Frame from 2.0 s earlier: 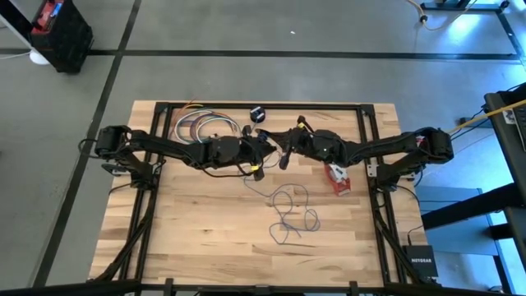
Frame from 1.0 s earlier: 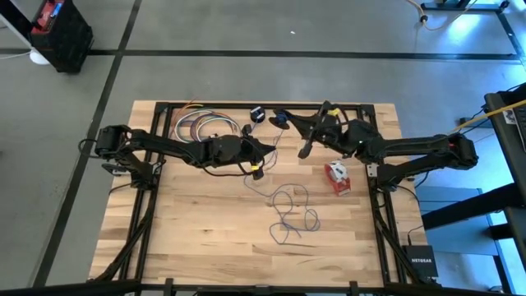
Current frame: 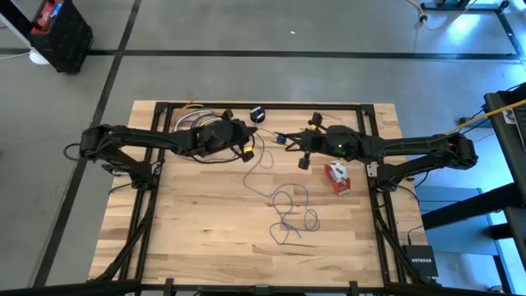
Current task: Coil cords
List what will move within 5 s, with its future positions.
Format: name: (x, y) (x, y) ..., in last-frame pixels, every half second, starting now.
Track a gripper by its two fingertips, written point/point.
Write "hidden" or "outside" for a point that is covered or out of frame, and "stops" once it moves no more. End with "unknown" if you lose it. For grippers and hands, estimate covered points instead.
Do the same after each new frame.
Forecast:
black spool of blue wire: (281, 139) (274, 132) (268, 128) (266, 126) (267, 115) (266, 118) (266, 118) (266, 118) (266, 118) (268, 116) (279, 109)
thin blue wire: (265, 148) (272, 153) (278, 156) (284, 156) (272, 141) stops
robot's left gripper: (256, 128)/(256, 128) (267, 140)/(267, 140) (277, 148)/(277, 148) (276, 146)/(276, 146) (274, 150)/(274, 150) (269, 154)/(269, 154) (262, 152)/(264, 161) (260, 141)/(262, 149) (262, 136)/(265, 145) (265, 136)/(265, 138) (251, 148)/(251, 148)
robot's right gripper: (286, 136)/(287, 136) (281, 128)/(282, 127) (273, 125)/(273, 124) (274, 121)/(274, 120) (276, 111)/(277, 111) (275, 115)/(275, 114) (275, 115)/(276, 114) (275, 115)/(275, 115) (275, 116)/(275, 115) (275, 115)/(275, 115) (287, 106)/(288, 105)

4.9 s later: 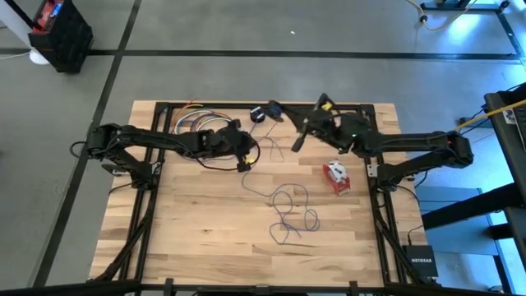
black spool of blue wire: (275, 112) (296, 95) (309, 89) (323, 85) (321, 88) (309, 95) (304, 101) (296, 111) (282, 123) (275, 127) (274, 127)
thin blue wire: (270, 142) (270, 138) (276, 135) (279, 132) (281, 137) (282, 147) (284, 152) (284, 155) (280, 152) (275, 150) (276, 150)
robot's left gripper: (256, 145)/(256, 145) (242, 160)/(242, 160) (237, 164)/(237, 164) (229, 169)/(229, 169) (230, 167)/(231, 171) (227, 163)/(228, 171) (246, 149)/(247, 158) (268, 147)/(269, 156) (281, 145)/(282, 154) (278, 142)/(280, 151) (277, 140)/(279, 148)
robot's right gripper: (283, 109)/(283, 108) (304, 95)/(304, 95) (313, 92)/(313, 91) (336, 83)/(336, 82) (325, 88)/(325, 87) (317, 93)/(317, 93) (314, 97)/(315, 97) (301, 110)/(302, 109) (286, 121)/(286, 121) (281, 123)/(282, 122) (281, 124)/(281, 123)

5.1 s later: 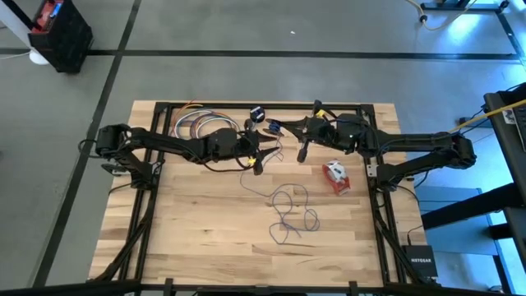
black spool of blue wire: (274, 127) (275, 127) (274, 126) (270, 125) (266, 121) (267, 119) (269, 117) stops
thin blue wire: (276, 150) (273, 148) (267, 146) (266, 147) (266, 147) (267, 145) stops
robot's left gripper: (277, 140)/(279, 147) (272, 133)/(272, 134) (259, 120)/(259, 120) (262, 130)/(262, 130) (272, 135)/(273, 135) (266, 142)/(267, 148) (264, 139)/(267, 147) (265, 134)/(267, 142) (265, 138)/(267, 146) (266, 142)/(268, 150) (266, 143)/(268, 151)
robot's right gripper: (281, 124)/(281, 123) (281, 125)/(281, 124) (281, 125)/(282, 124) (277, 119)/(277, 118) (272, 118)/(272, 117) (277, 113)/(278, 112) stops

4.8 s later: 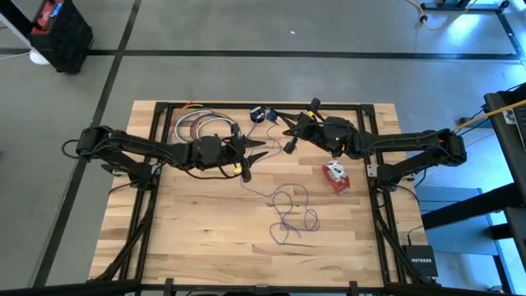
black spool of blue wire: (272, 116) (272, 116) (271, 118) (271, 119) (270, 122) (270, 125) (270, 129) (269, 129) (263, 132) (261, 126) (261, 122)
thin blue wire: (270, 144) (270, 144) (269, 145) (269, 145) (268, 146) (266, 146) (264, 146) (264, 148) (263, 151) stops
robot's left gripper: (266, 143)/(268, 151) (266, 143)/(268, 151) (265, 147)/(267, 155) (263, 147)/(265, 155) (261, 136)/(264, 143) (266, 135)/(268, 140) (258, 125)/(259, 125) (261, 135)/(261, 135) (268, 138)/(268, 139) (271, 142)/(272, 145) (270, 140)/(272, 147)
robot's right gripper: (279, 114)/(279, 113) (279, 113)/(280, 112) (279, 113)/(280, 112) (278, 120)/(278, 120) (277, 121)/(277, 120) (277, 121)/(277, 121) (277, 127)/(277, 126) (277, 124)/(277, 123) (270, 128)/(270, 127) (268, 124)/(269, 123) (269, 120)/(269, 120)

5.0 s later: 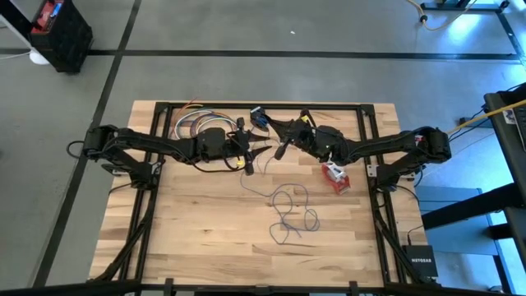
black spool of blue wire: (261, 122) (263, 118) (264, 127) (264, 136) (267, 138) (269, 136) (270, 135) (270, 135) (271, 134) (272, 132) (273, 137)
thin blue wire: (264, 155) (265, 154) (265, 155) (263, 156) (257, 154) (257, 150) (255, 148) (258, 151) (261, 154) stops
robot's left gripper: (270, 140)/(272, 147) (269, 140)/(269, 140) (264, 134)/(264, 134) (263, 135)/(263, 135) (253, 133)/(253, 133) (253, 136)/(253, 136) (246, 133)/(248, 139) (257, 142)/(259, 150) (276, 137)/(279, 145) (280, 138)/(280, 141) (268, 126)/(268, 126)
robot's right gripper: (269, 120)/(269, 120) (271, 119)/(272, 118) (272, 127)/(273, 127) (271, 135)/(271, 135) (275, 137)/(275, 136) (279, 132)/(279, 131) (278, 132)/(279, 131) (278, 132)/(278, 131) (278, 132)/(279, 131) (279, 131)/(279, 131) (280, 135)/(281, 134)

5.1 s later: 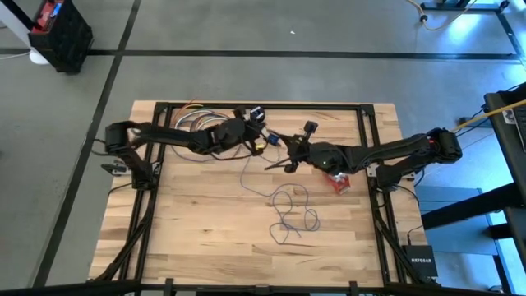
black spool of blue wire: (273, 139) (275, 136) (270, 131) (267, 128) (270, 126) (272, 133) (276, 136) stops
thin blue wire: (261, 154) (261, 151) (266, 153) (269, 152) (270, 149) (265, 147) (261, 147) (259, 147) (259, 145) (260, 143) (260, 139)
robot's left gripper: (265, 123)/(265, 123) (261, 132)/(261, 132) (272, 140)/(272, 140) (277, 147)/(277, 147) (275, 147)/(275, 147) (267, 132)/(267, 132) (259, 128)/(259, 128) (260, 140)/(260, 140) (257, 139)/(259, 143) (263, 134)/(266, 141) (262, 127)/(263, 127)
robot's right gripper: (281, 137)/(281, 137) (283, 133)/(283, 133) (275, 130)/(275, 130) (271, 123)/(272, 123) (278, 124)/(278, 124) (279, 133)/(279, 132) (285, 139)/(285, 138) (284, 129)/(285, 129) stops

